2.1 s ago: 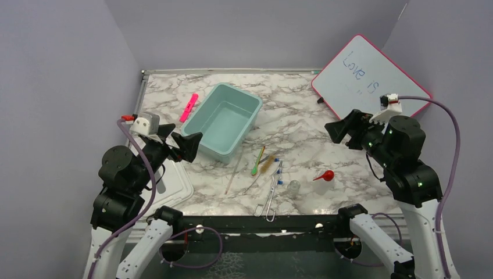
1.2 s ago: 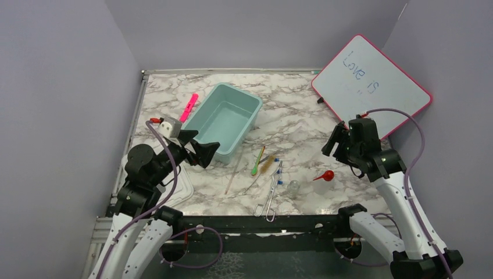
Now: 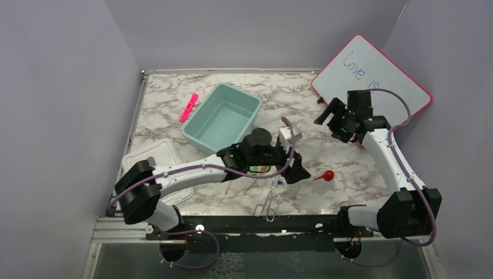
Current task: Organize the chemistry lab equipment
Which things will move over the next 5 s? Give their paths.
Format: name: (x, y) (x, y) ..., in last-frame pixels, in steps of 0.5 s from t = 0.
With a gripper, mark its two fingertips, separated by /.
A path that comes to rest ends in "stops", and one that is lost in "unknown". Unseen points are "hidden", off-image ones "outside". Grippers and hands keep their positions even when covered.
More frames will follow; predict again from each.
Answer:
robot's left gripper: (299, 155)/(310, 173) (323, 163)/(331, 182) (331, 171)/(337, 186) (332, 172)/(337, 185) (321, 144)/(330, 157) (257, 90)/(272, 96) (212, 83)/(226, 83) (216, 96)/(228, 95) (217, 99)/(230, 99) (213, 96)/(230, 95) (223, 87)/(243, 89)
robot's right gripper: (316, 122)/(331, 134) (316, 117)/(329, 130) (316, 120)/(329, 133) (317, 120)/(331, 133) (321, 118)/(335, 131) (330, 115)/(346, 126) (319, 130)/(334, 140) (315, 135)/(329, 145) (314, 135)/(328, 145) (315, 135)/(329, 145) (316, 139)/(330, 148)

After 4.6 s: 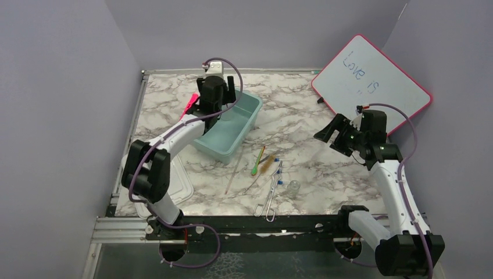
robot's left gripper: (211, 90)/(230, 89) (244, 103)/(263, 110) (278, 171)/(293, 186) (286, 181)/(300, 194) (292, 186)/(301, 193) (294, 177)/(302, 185) (246, 113)/(258, 116) (208, 110)/(219, 110) (211, 119)/(221, 118) (211, 122)/(222, 120) (208, 118)/(222, 115)
robot's right gripper: (316, 135)/(330, 145) (315, 145)/(329, 154) (314, 156)/(327, 166) stops

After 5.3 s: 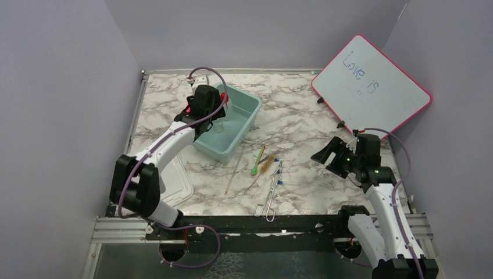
metal crucible tongs: (270, 195) (270, 195) (270, 195) (270, 195) (270, 195) (269, 192) (267, 186) (265, 184) (262, 178) (246, 142) (234, 128)
robot's left gripper: (204, 112)/(219, 108) (225, 112)/(240, 115) (241, 136)/(253, 143) (242, 136)/(254, 143) (242, 137)/(254, 143) (242, 137)/(254, 143) (252, 153)/(264, 159) (269, 169)/(274, 172) (271, 172)/(271, 172) (260, 138)/(260, 138) (233, 103)/(233, 103)
robot's right gripper: (313, 157)/(326, 166) (311, 156)/(323, 163) (292, 166)/(305, 170) (277, 159)/(290, 162) (276, 162)/(282, 163) (279, 162)/(279, 162) (278, 149)/(278, 149) (277, 145)/(277, 146) (275, 143)/(280, 146) (280, 135)/(291, 140) (279, 149)/(289, 154)

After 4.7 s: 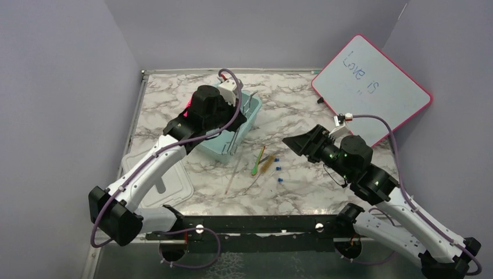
metal crucible tongs: (237, 126) (232, 128) (230, 131) (231, 135) stops
tan bristle test-tube brush: (263, 169) (263, 169) (263, 169) (263, 169) (263, 169) (263, 169) (263, 169) (263, 167) (263, 156) (263, 135) (261, 136)
robot's left gripper: (246, 119)/(246, 119) (232, 111)/(232, 111) (235, 127)/(236, 127) (234, 131)/(237, 132) (227, 114)/(235, 116) (217, 134)/(227, 138) (217, 132)/(228, 137) (218, 134)/(229, 139) (229, 140)/(241, 147) (250, 152)/(254, 156) (256, 159)/(256, 159)
robot's right gripper: (284, 140)/(293, 144) (279, 150)/(288, 155) (279, 152)/(289, 157) (279, 153)/(288, 159) (276, 162)/(286, 166) (263, 175)/(271, 177) (256, 174)/(262, 177) (260, 174)/(260, 174) (261, 158)/(261, 158) (257, 146)/(257, 146) (253, 148)/(254, 148)

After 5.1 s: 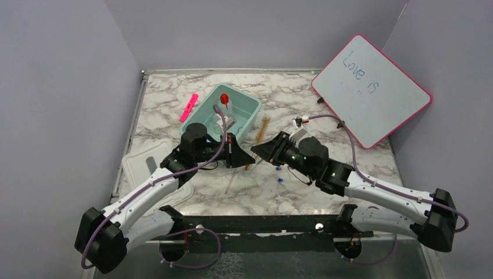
tan bristle test-tube brush: (260, 136) (252, 117) (234, 119) (231, 128) stops
robot's left gripper: (255, 160)/(255, 160) (244, 138)/(244, 138) (222, 136)/(222, 136) (224, 137)/(226, 138) (225, 126)/(232, 130) (239, 139)/(246, 144) (231, 138)/(240, 142) (227, 136)/(236, 140) (226, 135)/(235, 139) (224, 136)/(234, 139) (215, 136)/(225, 137)
robot's right gripper: (252, 148)/(255, 149) (260, 145)/(267, 147) (267, 152)/(276, 155) (270, 153)/(279, 156) (267, 161)/(278, 164) (268, 173)/(278, 176) (263, 177)/(271, 180) (265, 179)/(271, 182) (264, 177)/(269, 179) (265, 176)/(265, 176) (251, 141)/(252, 141)

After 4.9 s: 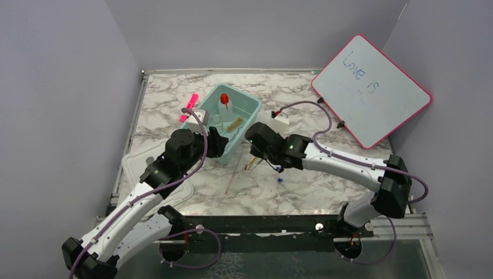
robot's left gripper: (217, 136)/(227, 138) (202, 132)/(213, 133) (196, 133)/(208, 133) (199, 134)/(211, 134) (216, 139)/(231, 144) (234, 160)/(241, 163) (237, 166)/(246, 170) (230, 173)/(240, 177) (237, 175)/(244, 177) (235, 168)/(247, 171) (231, 175)/(241, 178)
robot's right gripper: (253, 146)/(254, 146) (233, 115)/(234, 116) (227, 121)/(230, 123) (229, 117)/(236, 120) (262, 134)/(272, 138) (268, 158)/(276, 163) (273, 170)/(279, 175) (273, 165)/(280, 170) (278, 165)/(284, 170) stops

